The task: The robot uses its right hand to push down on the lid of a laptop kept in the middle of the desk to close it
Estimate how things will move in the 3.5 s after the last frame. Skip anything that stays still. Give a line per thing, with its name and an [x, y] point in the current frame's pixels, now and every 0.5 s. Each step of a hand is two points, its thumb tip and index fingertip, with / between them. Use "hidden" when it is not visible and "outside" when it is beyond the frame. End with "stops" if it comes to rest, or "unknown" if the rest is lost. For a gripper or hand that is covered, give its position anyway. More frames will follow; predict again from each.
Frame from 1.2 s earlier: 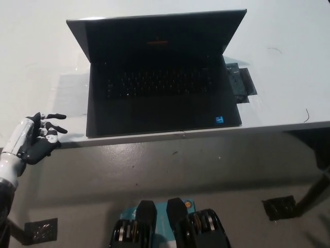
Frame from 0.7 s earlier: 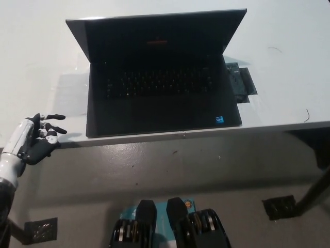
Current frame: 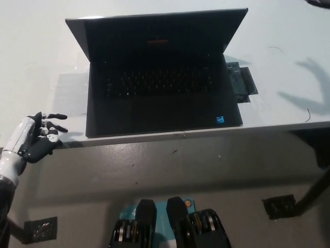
gray Dell laptop: [160, 73] [160, 73] [160, 73] [161, 75] [162, 83] [162, 94] stops
left robot hand: [62, 143]/[67, 117] [64, 142]/[71, 117] [66, 139]/[75, 115] [68, 138]/[76, 114] [69, 135]/[76, 110] [69, 130]/[76, 105] [67, 130]/[75, 105] [67, 126]/[75, 101]
right robot hand: outside outside [163, 34]/[181, 0] [167, 38]/[186, 0] [178, 62]/[197, 16] [193, 97]/[210, 41] [205, 122]/[227, 78] [204, 127]/[229, 88]

